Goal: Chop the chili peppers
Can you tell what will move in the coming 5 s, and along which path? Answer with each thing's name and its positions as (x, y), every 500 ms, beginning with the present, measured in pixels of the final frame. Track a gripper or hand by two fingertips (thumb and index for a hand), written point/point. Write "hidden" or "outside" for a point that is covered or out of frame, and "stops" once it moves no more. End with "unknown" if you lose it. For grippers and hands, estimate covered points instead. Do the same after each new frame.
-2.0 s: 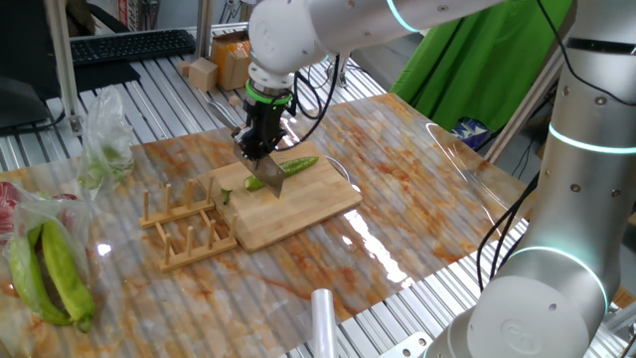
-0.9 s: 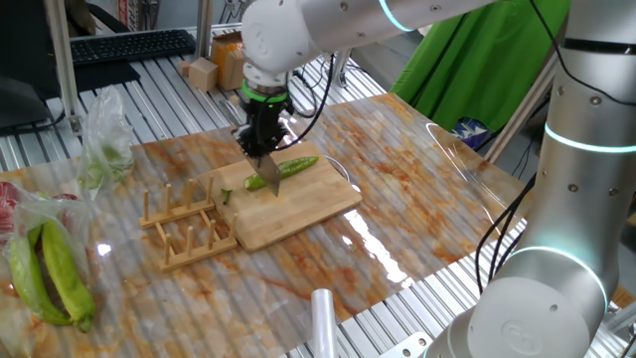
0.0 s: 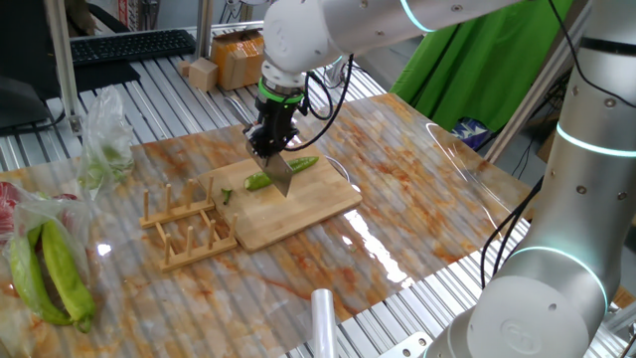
steel cleaver: (266, 157) (264, 158) (260, 160) (259, 161) (255, 168) (251, 174) stops
gripper: (264, 164)/(265, 164) (259, 166)/(259, 166) (257, 168)/(258, 168) (256, 169)/(257, 169) (250, 179)/(251, 178) (249, 182)/(249, 182) stops

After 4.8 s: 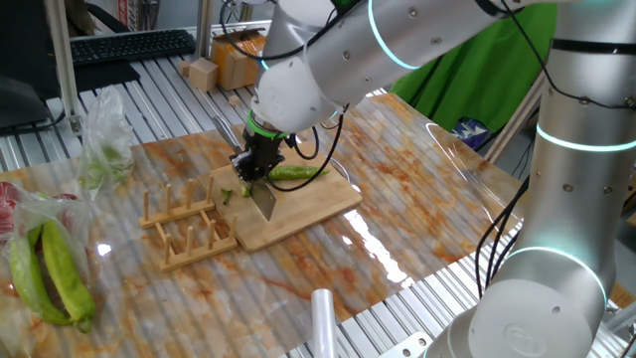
steel cleaver: (252, 178) (255, 176) (258, 169) (263, 160) (269, 157) (269, 157) (267, 161) (260, 169) (260, 172) stops
gripper: (249, 186)/(249, 186) (251, 184)/(251, 184) (255, 177)/(256, 177) (257, 167)/(257, 167) (266, 165)/(266, 165) (265, 166)/(266, 166) (263, 167)/(263, 167) (256, 177)/(257, 177) (256, 178)/(256, 178) (259, 184)/(259, 183) (256, 184)/(256, 184)

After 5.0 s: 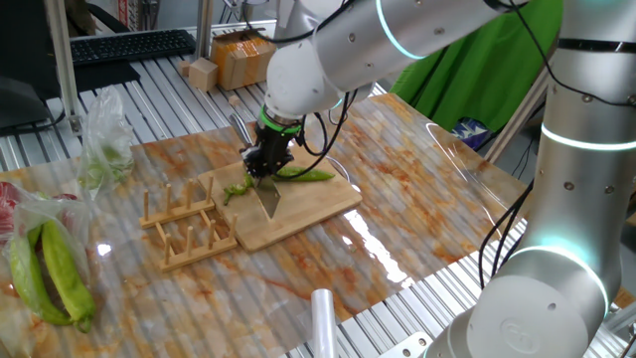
steel cleaver: (259, 177) (264, 168) (269, 161) (274, 159) (277, 160) (273, 163) (267, 169) stops
gripper: (256, 184)/(256, 184) (259, 177)/(259, 177) (264, 171)/(265, 171) (270, 167)/(270, 167) (274, 167)/(274, 167) (272, 169)/(272, 169) (263, 177)/(264, 177) stops

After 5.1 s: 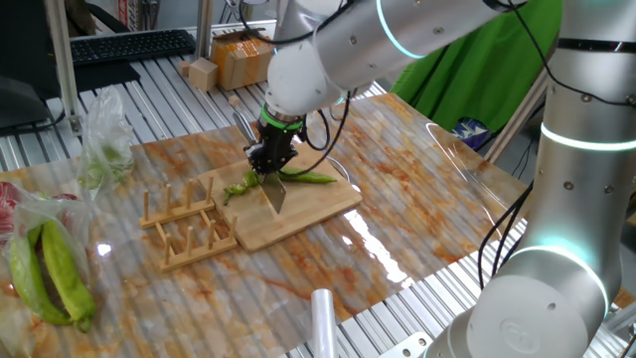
steel cleaver: (264, 172) (268, 168) (272, 163) (276, 161) (281, 160) (277, 164) (274, 170) (273, 170) (270, 170) (268, 170) (273, 156)
green chili pepper: (298, 176) (298, 177) (298, 178) (298, 178) (298, 178) (298, 175) (304, 182) (307, 185) stops
gripper: (262, 179)/(263, 179) (264, 176)/(265, 176) (269, 171)/(269, 171) (276, 169)/(276, 169) (279, 168)/(279, 168) (274, 175)/(274, 175) (271, 178)/(271, 178) (271, 180)/(271, 180) (267, 179)/(267, 179) (265, 178)/(266, 178) (268, 160)/(268, 160)

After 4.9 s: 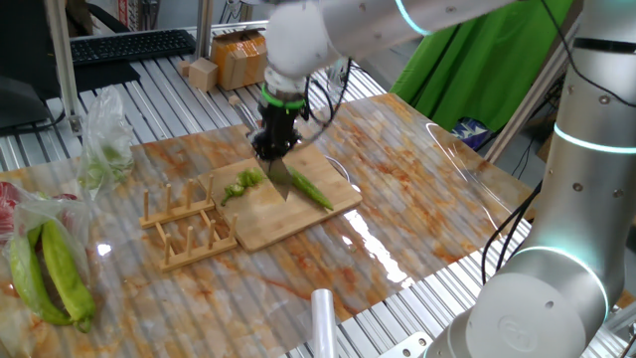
steel cleaver: (272, 160) (276, 141) (277, 128) (276, 120) stops
green chili pepper: (304, 187) (303, 186) (303, 186) (303, 181) (302, 170) (296, 171) (290, 172) (287, 174) (285, 175) stops
human hand: outside (188, 68)/(186, 79) (220, 95)/(222, 107) (272, 144)/(280, 157) (278, 158)/(289, 172) (279, 158)/(289, 170) (279, 158)/(289, 169) (259, 133)/(269, 147) (238, 107)/(249, 125) (218, 82)/(230, 103) (258, 136)/(268, 150)
gripper: (268, 165)/(268, 165) (268, 147)/(269, 147) (271, 136)/(271, 136) (273, 127)/(273, 127) (272, 128)/(273, 128) (273, 125)/(273, 125) (274, 125)/(275, 125) (276, 126)/(277, 126) (276, 126)/(276, 126) (275, 128)/(275, 128) (270, 127)/(270, 127)

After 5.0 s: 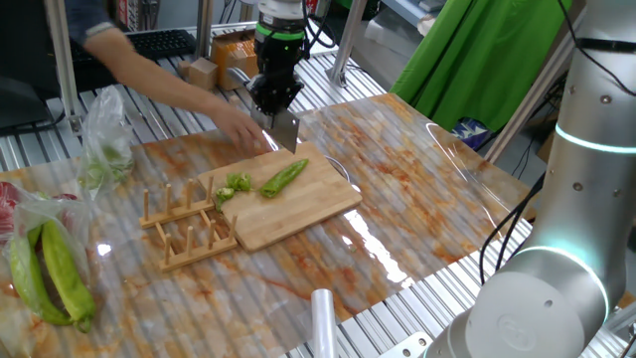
steel cleaver: (272, 118) (274, 120) (275, 126) (272, 127) (267, 129) (264, 130) (262, 130) (270, 134) (272, 144) (274, 157) (275, 159)
human hand: (258, 136)/(268, 150) (279, 160)/(294, 170) (277, 158)/(289, 169) outside outside outside outside outside outside outside outside
gripper: (270, 127)/(270, 127) (271, 129)/(271, 129) (273, 136)/(273, 136) (271, 137)/(272, 137) (267, 139)/(268, 139) (261, 142)/(262, 141) (261, 142)/(262, 142) (267, 144)/(268, 143) (272, 155)/(273, 155) (271, 165)/(272, 164) (273, 167)/(273, 167)

